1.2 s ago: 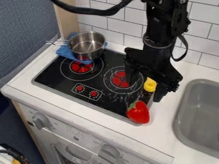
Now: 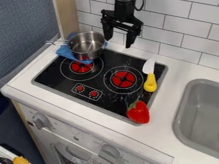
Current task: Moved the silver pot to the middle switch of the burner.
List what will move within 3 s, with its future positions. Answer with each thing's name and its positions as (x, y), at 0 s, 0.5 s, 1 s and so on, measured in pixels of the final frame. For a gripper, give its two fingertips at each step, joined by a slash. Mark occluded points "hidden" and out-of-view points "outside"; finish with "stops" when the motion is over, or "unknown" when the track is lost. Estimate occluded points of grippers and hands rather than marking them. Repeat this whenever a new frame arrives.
silver pot: (86, 46) (86, 46) (86, 46) (86, 47) (96, 55) (109, 65) (116, 72)
black robot gripper: (108, 40)/(128, 48) (100, 44)/(119, 50) (97, 48)/(112, 53) (100, 51)/(106, 52) (111, 60)/(115, 62) (124, 71)/(127, 73) (131, 78)/(135, 80)

